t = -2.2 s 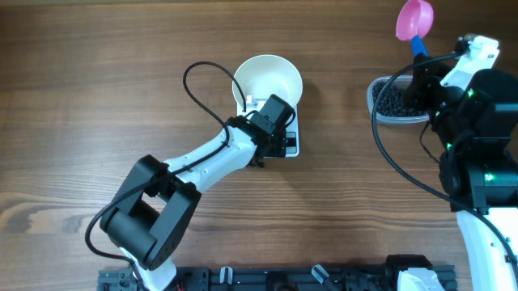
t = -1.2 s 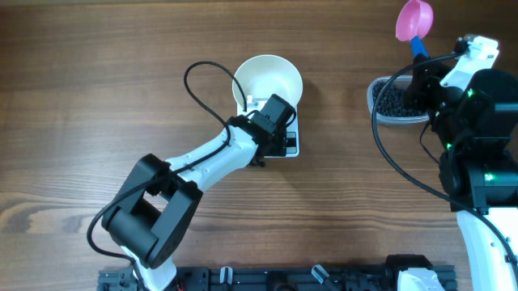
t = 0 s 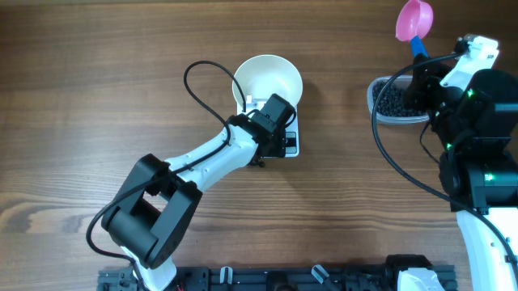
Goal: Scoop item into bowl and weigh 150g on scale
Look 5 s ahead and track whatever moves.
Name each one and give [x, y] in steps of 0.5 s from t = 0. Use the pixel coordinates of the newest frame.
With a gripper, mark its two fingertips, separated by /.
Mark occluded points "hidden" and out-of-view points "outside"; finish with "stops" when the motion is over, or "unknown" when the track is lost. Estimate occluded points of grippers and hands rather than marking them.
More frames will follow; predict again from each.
pink scoop with blue handle: [415, 28] [415, 28] [415, 28] [415, 28] [422, 20] [436, 7] hidden hidden hidden hidden hidden
left gripper: [284, 147]/[284, 142] [283, 147]/[283, 142] [290, 143]/[290, 136] [254, 142]/[254, 135] [239, 146]/[239, 139] stops
right gripper: [417, 56]/[424, 53] [417, 56]/[424, 53] [417, 56]/[424, 53] [417, 56]/[424, 53] [421, 49]/[429, 47] [434, 34]/[443, 33] outside outside outside outside outside

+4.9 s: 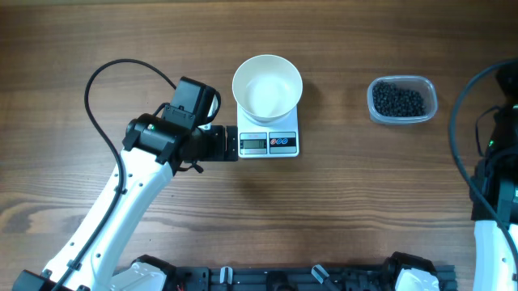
pink scoop with blue handle: hidden [503, 11] [503, 5] [491, 7] [486, 7] [484, 6] [479, 7] [475, 9] [470, 11] [455, 35] [433, 75]
left gripper: [237, 146]/[237, 140] [237, 146]/[237, 140] [237, 146]/[237, 140] [237, 146]/[237, 140] [245, 143]/[245, 137] [258, 150]/[259, 143] [264, 155]/[264, 148] stops
right gripper: outside [499, 40]/[508, 41] [497, 33]/[507, 34] [487, 34]/[496, 35] [482, 35]/[492, 35] [481, 33]/[490, 33] [477, 35]/[486, 35] [473, 37]/[482, 37] [469, 40]/[478, 39] [456, 62]/[464, 61] [437, 96]/[444, 95]

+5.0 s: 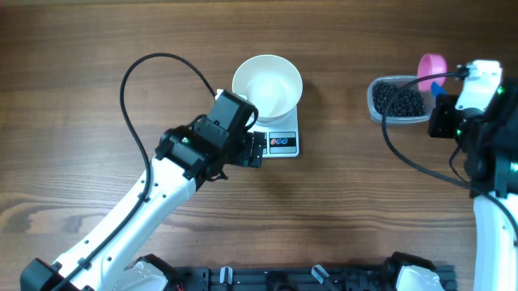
pink scoop with blue handle: [433, 75] [422, 90] [420, 103] [415, 103] [411, 103] [406, 103] stops
right gripper: [437, 96]/[444, 95] [427, 102]/[432, 99] [422, 110]/[427, 107] [419, 112]/[423, 108] [416, 114]/[420, 109] [413, 116]/[416, 111] [413, 114]/[417, 108] [413, 112]/[416, 106] [410, 111]/[414, 105] [413, 112]/[416, 106] [419, 112]/[422, 106]

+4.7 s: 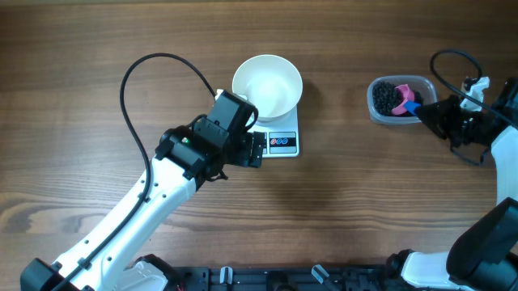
pink scoop with blue handle: [404, 101] [407, 99] [411, 93] [416, 86] [399, 75] [343, 60] [302, 50] [296, 52] [290, 57] [283, 65] [284, 56]
right gripper: [415, 112]/[418, 106] [422, 112]/[425, 106] [429, 109]/[432, 103] [436, 106]/[439, 99] [423, 96]/[426, 89] [371, 79]/[374, 73] [331, 69]/[335, 63] [321, 71]/[325, 65] [312, 76]/[315, 71] [303, 83]/[306, 78] [306, 78]/[309, 74]

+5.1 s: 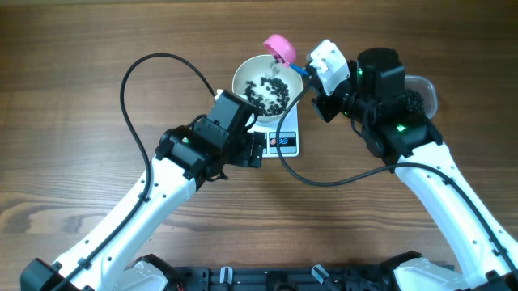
pink scoop with blue handle: [284, 53] [286, 52] [357, 26] [445, 69] [430, 92] [426, 95] [414, 98] [404, 99] [402, 101] stops
right gripper: [307, 77]/[310, 73] [304, 73]/[308, 69] [362, 51]/[367, 48] [446, 88]/[452, 85] [435, 106]/[441, 102] [425, 106]/[430, 103] [417, 108]/[421, 104] [407, 110]/[411, 106] [405, 112]/[408, 107] stops

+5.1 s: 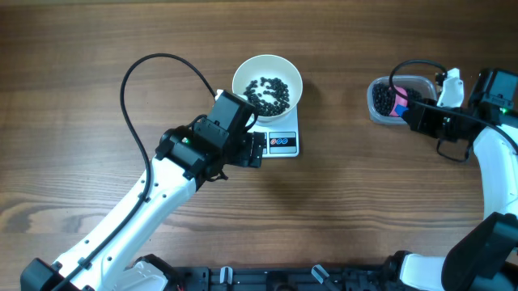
pink scoop with blue handle: [400, 103] [401, 103] [399, 103] [400, 98] [415, 95] [413, 84] [381, 72] [346, 69] [312, 68] [283, 67] [274, 65]
right gripper: [402, 116]/[406, 110] [409, 115]/[412, 109] [409, 115]/[412, 109] [411, 110]/[414, 103] [430, 109]/[433, 103] [431, 102]/[435, 96] [404, 91]/[408, 84] [367, 87]/[370, 81] [330, 85]/[334, 80] [300, 84]/[303, 79] [294, 84]/[297, 79]

